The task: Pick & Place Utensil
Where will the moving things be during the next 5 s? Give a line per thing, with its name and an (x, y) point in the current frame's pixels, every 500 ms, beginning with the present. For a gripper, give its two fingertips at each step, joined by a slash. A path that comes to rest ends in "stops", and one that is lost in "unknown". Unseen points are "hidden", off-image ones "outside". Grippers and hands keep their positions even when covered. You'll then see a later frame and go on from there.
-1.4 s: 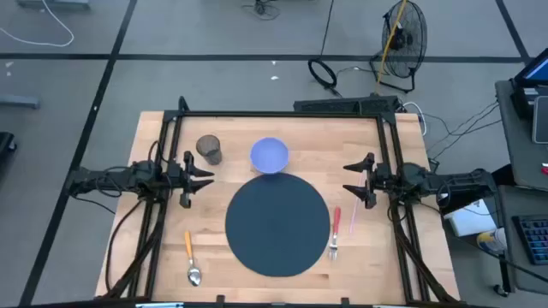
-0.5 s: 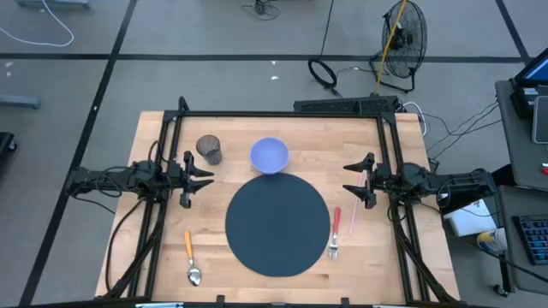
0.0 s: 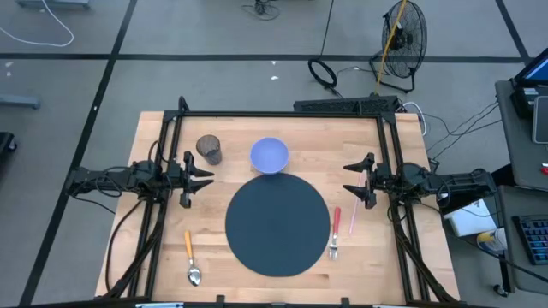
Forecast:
robot's left gripper: (214, 175)/(214, 181) (214, 175)/(214, 181) (214, 175)/(214, 181) (214, 175)/(214, 181) (214, 175)/(214, 181) (214, 175)/(214, 181) (214, 175)/(214, 181) (214, 175)/(214, 181) (214, 175)/(214, 181) (207, 166)/(206, 172) (222, 163)/(222, 169)
robot's right gripper: (342, 187)/(342, 170) (342, 187)/(342, 170) (342, 187)/(342, 170) (342, 187)/(342, 170) (342, 187)/(342, 170) (342, 187)/(342, 170) (342, 187)/(342, 170) (342, 187)/(342, 170) (342, 187)/(342, 170) (343, 175)/(346, 160) (347, 164)/(353, 150)

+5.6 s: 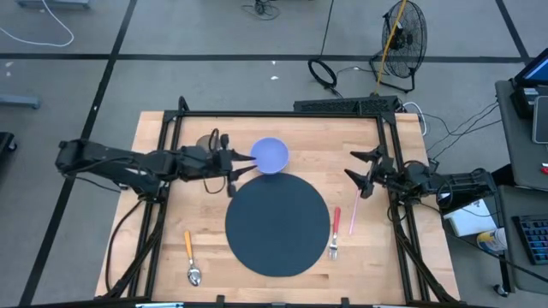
lavender bowl: (269, 156) (269, 156) (269, 156) (269, 156) (269, 156) (269, 156) (263, 151) (259, 149) (265, 161) (266, 192) (263, 208)
robot's left gripper: (257, 159)/(257, 166) (256, 165)/(256, 171) (258, 160)/(258, 166) (258, 161)/(258, 167) (259, 160)/(258, 172) (260, 163)/(259, 172) (258, 166)/(258, 170) (257, 167)/(257, 167) (263, 180)/(263, 180) (260, 214)/(260, 215) (259, 233)/(259, 233)
robot's right gripper: (343, 171)/(349, 156) (347, 184)/(347, 165) (342, 195)/(339, 175) (331, 193)/(329, 173) stops

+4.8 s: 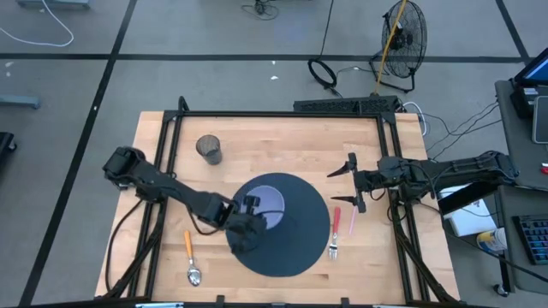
lavender bowl: (264, 207) (261, 210) (258, 213) stops
robot's left gripper: (260, 228)/(260, 229) (259, 233)/(259, 233) (256, 235)/(256, 235) (253, 236)/(253, 237) (257, 236)/(257, 236) (255, 236)/(255, 237) (256, 235)/(255, 240) (260, 233)/(258, 240) (240, 205)/(240, 213) (220, 173)/(223, 180) (223, 191)/(225, 197)

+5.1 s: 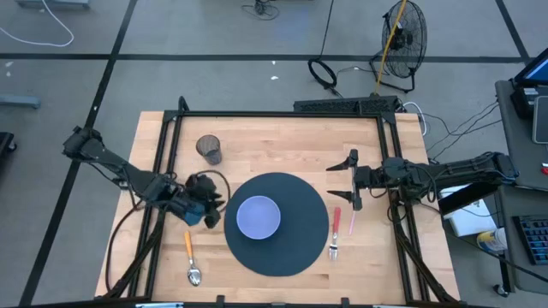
orange-handled spoon: (192, 259) (192, 259) (192, 259) (192, 259) (192, 259) (191, 259) (189, 259) (188, 259) (191, 251) (193, 246) (193, 242)
robot's left gripper: (222, 197)/(225, 202) (203, 226)/(208, 229) (188, 251)/(194, 253) (187, 253)/(194, 255) (184, 247)/(190, 248) (188, 248)/(194, 249) (189, 247)/(191, 248) (189, 245)/(193, 246) (196, 237)/(198, 238) (197, 232)/(200, 233) (195, 230)/(197, 231)

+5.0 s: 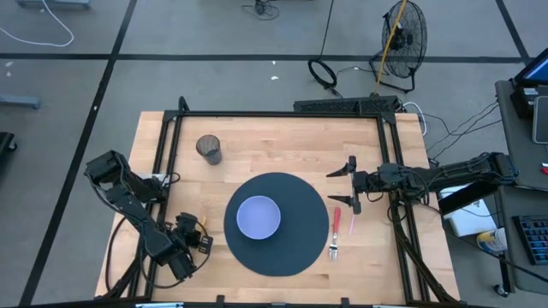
orange-handled spoon: (193, 242) (200, 234) (211, 219) (222, 204) (230, 197) (245, 204) (268, 209) (264, 204) (259, 198) stops
robot's left gripper: (195, 230)/(197, 231) (200, 224)/(202, 225) (215, 206)/(217, 208) (226, 191)/(228, 193) (232, 186)/(234, 187) (247, 198)/(249, 200) (278, 205)/(279, 208) (285, 194)/(286, 197) (266, 188)/(266, 191) (259, 191)/(259, 194) (265, 205)/(265, 208)

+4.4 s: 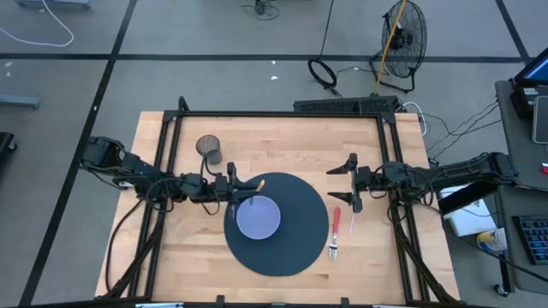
orange-handled spoon: (256, 193) (256, 198) (256, 202) (256, 206) (247, 202) (230, 202) (235, 202) (250, 199) (260, 199) stops
robot's left gripper: (259, 189)/(260, 192) (265, 203)/(264, 206) (265, 204)/(265, 206) (260, 203)/(259, 206) (250, 199)/(250, 202) (228, 202)/(228, 205) (237, 200)/(236, 203) (261, 199)/(261, 202) (261, 193)/(262, 195) (265, 193)/(266, 195) (260, 190)/(261, 192)

